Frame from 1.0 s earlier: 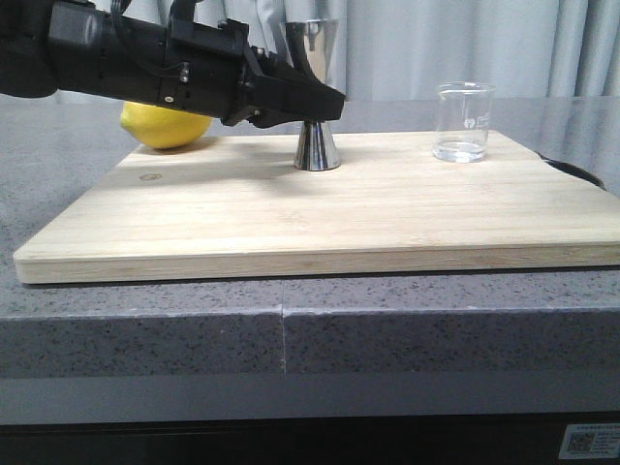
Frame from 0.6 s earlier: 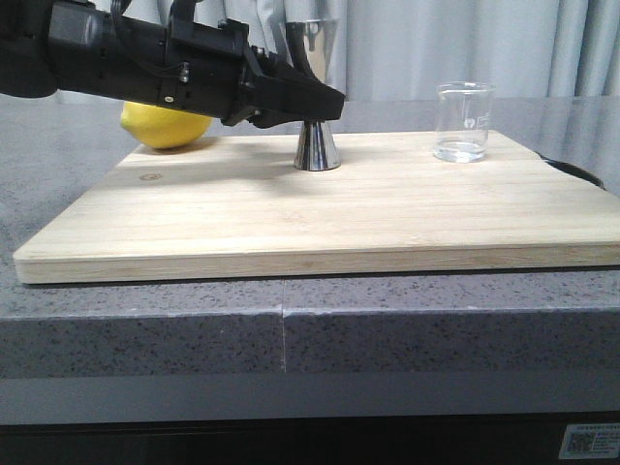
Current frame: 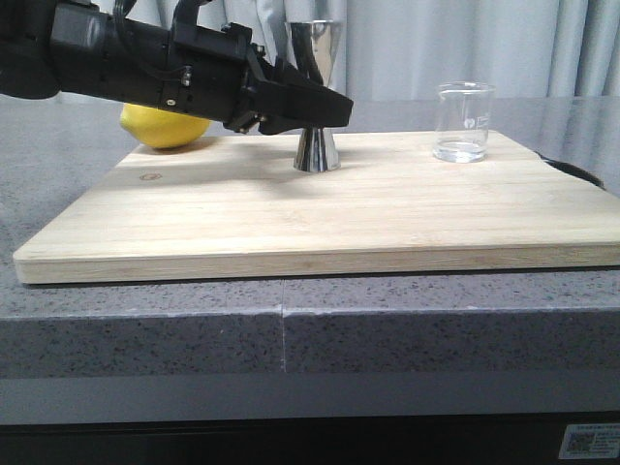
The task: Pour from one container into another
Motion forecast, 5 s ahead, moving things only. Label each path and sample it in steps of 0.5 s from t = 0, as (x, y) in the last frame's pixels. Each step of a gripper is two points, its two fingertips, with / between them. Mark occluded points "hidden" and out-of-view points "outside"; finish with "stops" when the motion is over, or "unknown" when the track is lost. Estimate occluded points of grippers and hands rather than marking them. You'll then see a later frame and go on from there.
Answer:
robot's left gripper: (337, 111)/(353, 115) (330, 126)/(355, 134) (294, 119)/(318, 131) (76, 94)/(113, 93) outside outside stops

